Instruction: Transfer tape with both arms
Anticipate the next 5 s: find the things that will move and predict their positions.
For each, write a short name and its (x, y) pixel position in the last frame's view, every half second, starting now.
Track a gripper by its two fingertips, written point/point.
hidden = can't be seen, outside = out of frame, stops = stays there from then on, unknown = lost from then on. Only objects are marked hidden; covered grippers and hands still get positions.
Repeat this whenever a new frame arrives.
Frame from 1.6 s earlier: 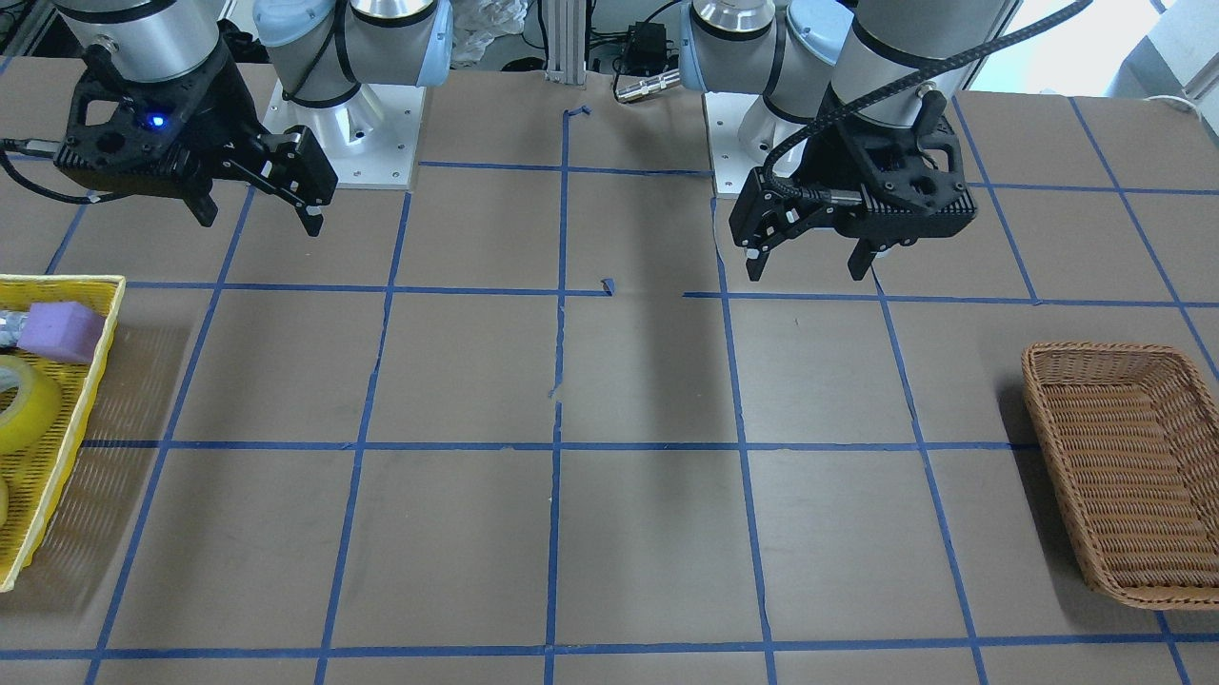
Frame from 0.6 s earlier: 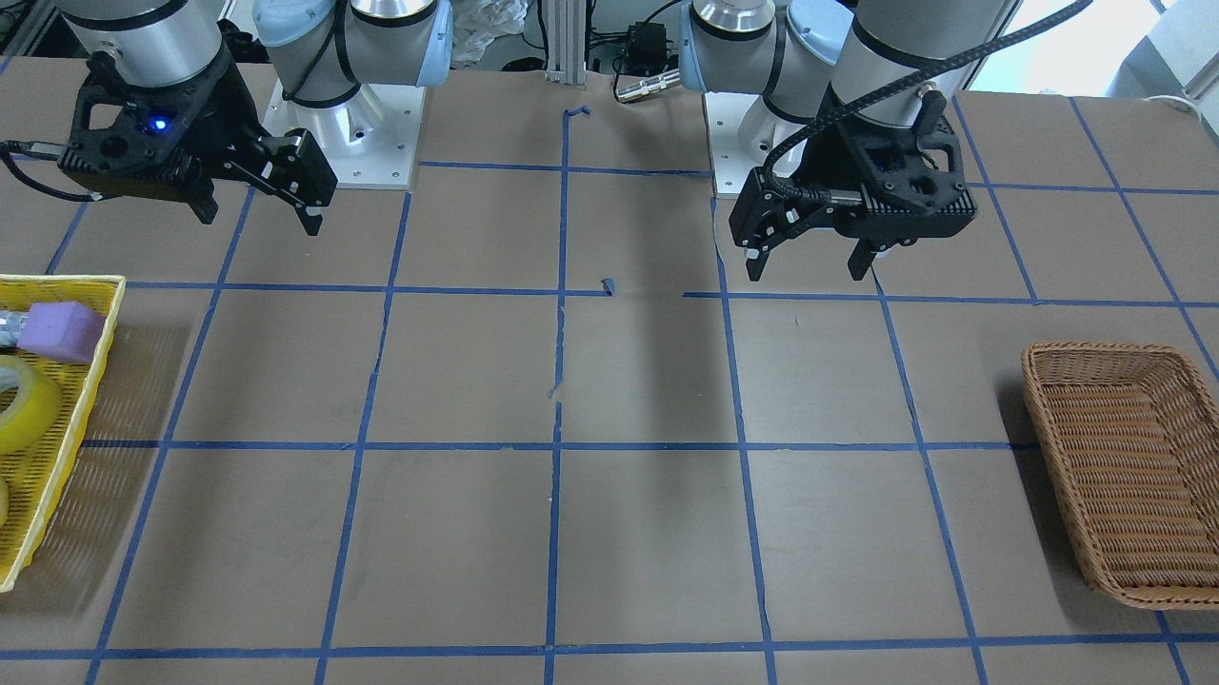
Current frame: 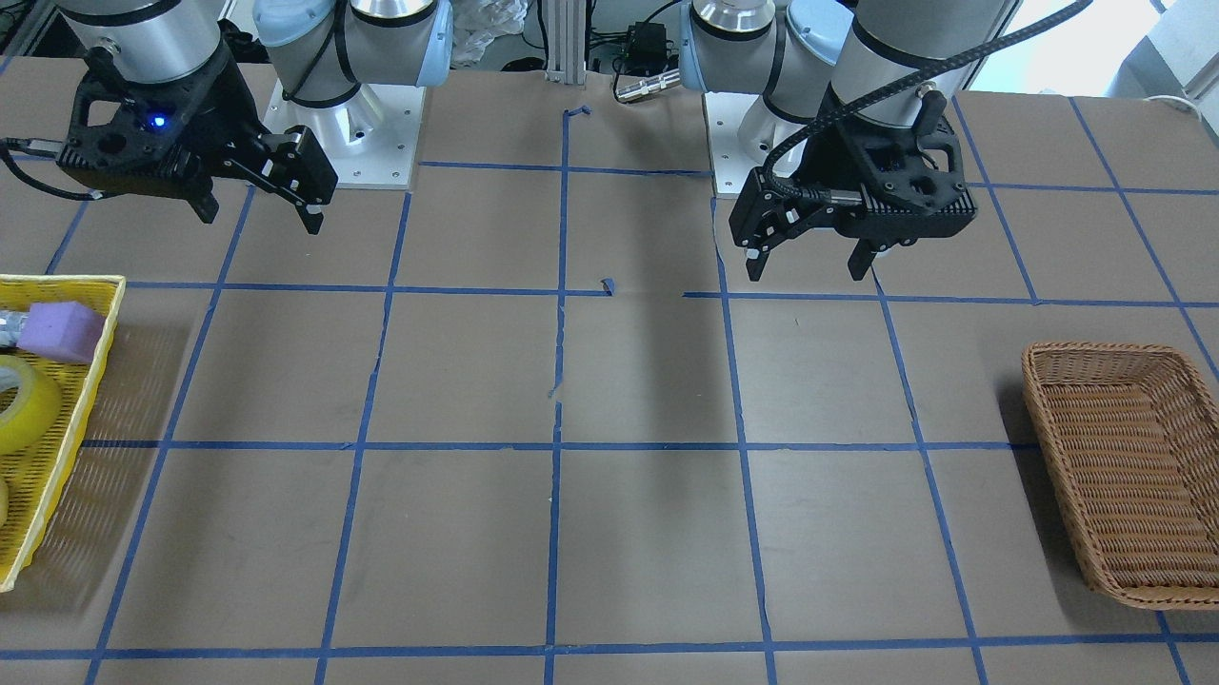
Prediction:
yellow tape roll: (15, 403) (15, 403) (15, 403) (15, 403) (15, 403) (15, 403) (11, 396) (6, 387) (1, 377) (142, 391) (330, 411)
robot's right gripper: (313, 227)/(216, 216) (315, 226)/(217, 216) (305, 236)/(207, 223) (140, 297)/(48, 264) outside outside (31, 434)/outside (26, 427)/outside outside (71, 400)/(56, 390) (388, 407)/(374, 396)

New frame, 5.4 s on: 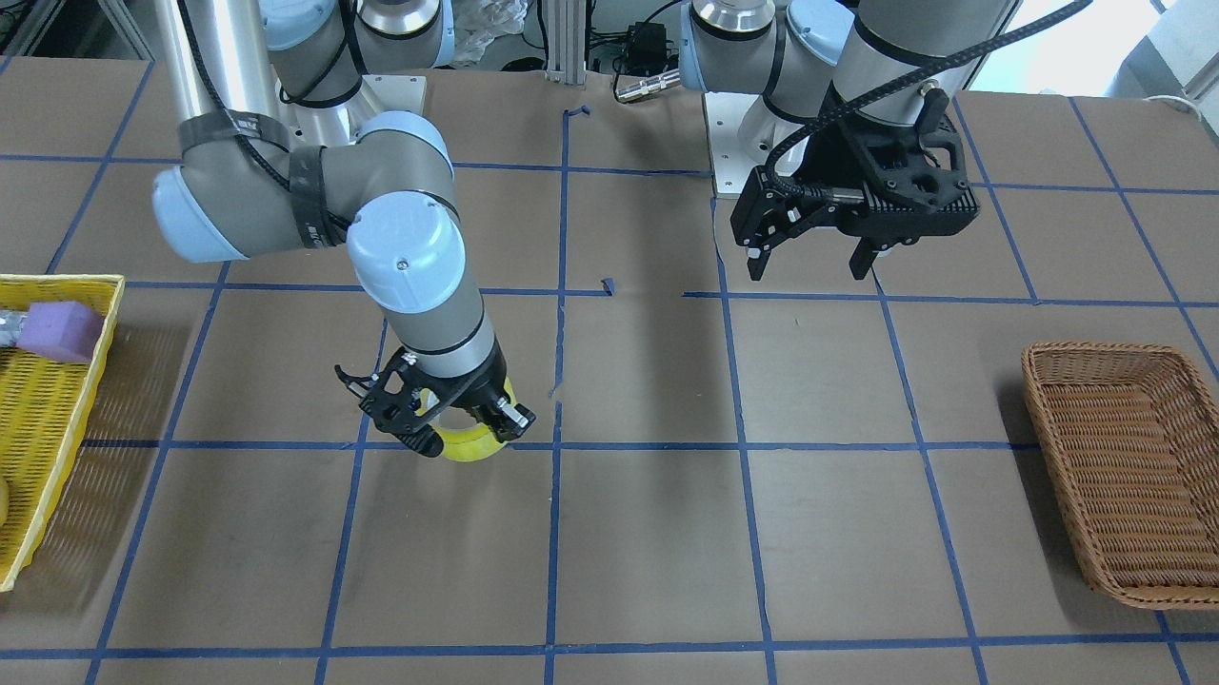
yellow tape roll: (465, 426) (537, 397) (565, 385) stops
robot's left gripper: (858, 271)/(764, 273) (858, 271)/(765, 273) (859, 271)/(765, 273) (859, 271)/(766, 273) (851, 289)/(757, 291) (775, 313)/(686, 308) (699, 358)/(624, 348) (646, 371)/(579, 357) (635, 386)/(571, 375) (610, 383)/(573, 378) (608, 390)/(593, 389)
robot's right gripper: (500, 434)/(487, 424) (595, 404)/(582, 396) (598, 396)/(574, 382) (562, 409)/(499, 377) (404, 385)/(319, 370) (368, 295)/(276, 284) (364, 286)/(272, 278) (325, 280)/(230, 273) (338, 255)/(244, 251) stops

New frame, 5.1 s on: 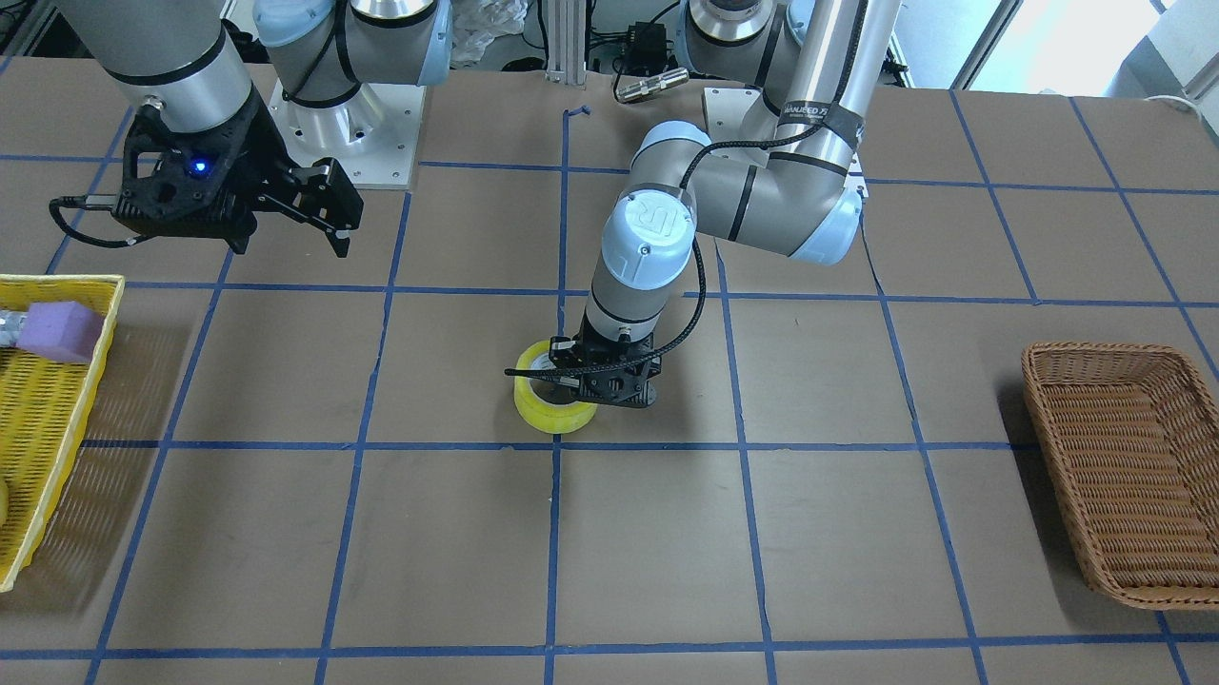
yellow tape roll: (558, 386) (624, 417) (820, 420) (1031, 419) (1151, 433) (1175, 453) (1163, 471) (1150, 490) stops
robot's left gripper: (616, 394)/(600, 393) (717, 424)/(700, 423) (946, 431)/(926, 430) (1132, 419)/(1111, 417) outside outside outside/(1216, 476) outside/(1210, 474) outside/(1201, 429) (1144, 352)/(1062, 341) (1023, 258)/(925, 262)

